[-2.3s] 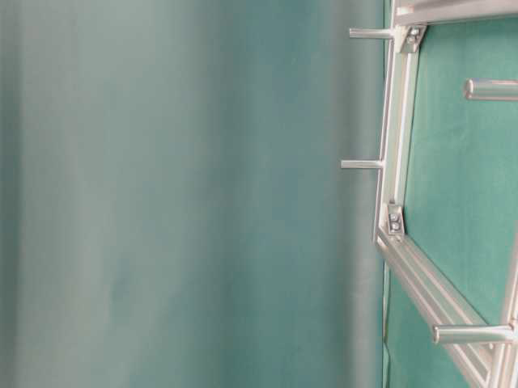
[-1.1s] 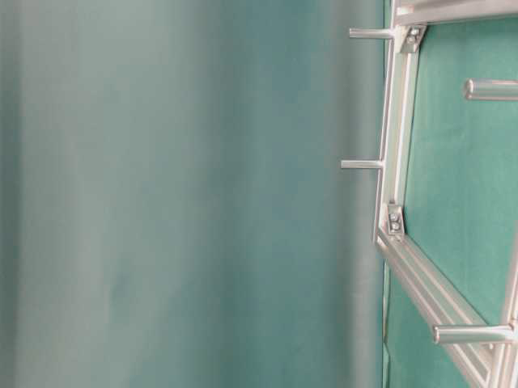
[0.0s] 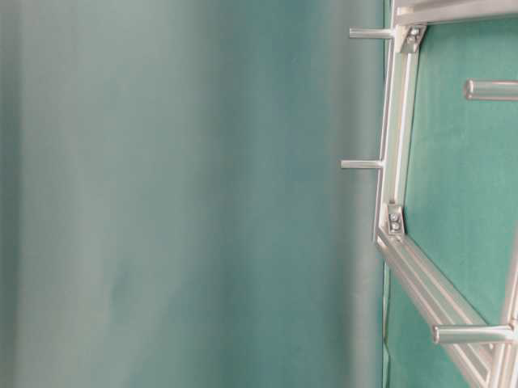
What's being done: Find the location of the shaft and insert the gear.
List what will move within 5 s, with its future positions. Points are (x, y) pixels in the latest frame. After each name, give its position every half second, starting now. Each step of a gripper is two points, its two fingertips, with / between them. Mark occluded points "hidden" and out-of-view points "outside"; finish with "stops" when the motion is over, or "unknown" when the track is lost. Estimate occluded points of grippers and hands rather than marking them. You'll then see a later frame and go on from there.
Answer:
blue plastic gear: hidden hidden (438, 3) (441, 44) (461, 55) (463, 58) (476, 75) (478, 101) (455, 117) (444, 92) (450, 86)
black robot gripper: outside outside (433, 0)/(390, 2) (435, 24)/(389, 46) (463, 39)/(408, 60) (468, 40)/(412, 61) (484, 51)/(420, 76) (485, 88)/(420, 109) (456, 115)/(399, 126) (444, 88)/(391, 100) (450, 79)/(396, 95)

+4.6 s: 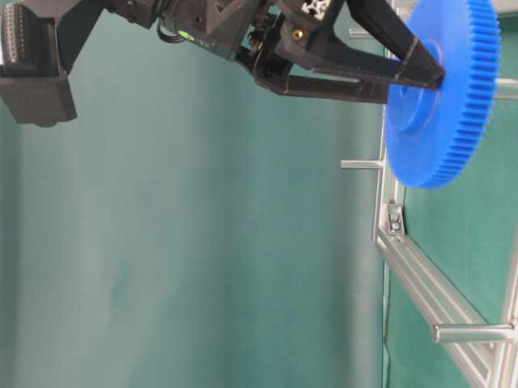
blue plastic gear: (443, 84) (452, 87) (461, 90) (470, 93) (468, 87) (467, 81) (468, 78) (475, 80) (489, 80) (500, 79) (508, 80)
black robot gripper: (442, 78)/(390, 92) (453, 80)/(398, 96) (463, 81)/(405, 100) (474, 82)/(413, 103) (472, 78)/(411, 98) (471, 72)/(412, 91) (473, 69)/(414, 88) (480, 70)/(421, 89) (494, 70)/(434, 88) (504, 70)/(445, 88) (510, 70)/(455, 90)

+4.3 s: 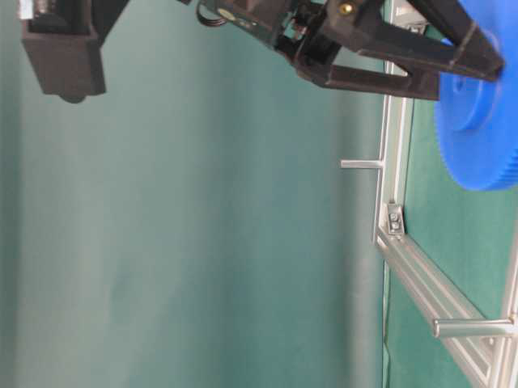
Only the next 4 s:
blue plastic gear: (497, 79) (505, 80) (513, 80) (516, 81) stops
black robot gripper: (502, 70)/(441, 87) (508, 70)/(451, 89) (514, 71)/(461, 91) (487, 71)/(438, 90) (423, 46)/(385, 70) (371, 26)/(342, 53) outside outside outside

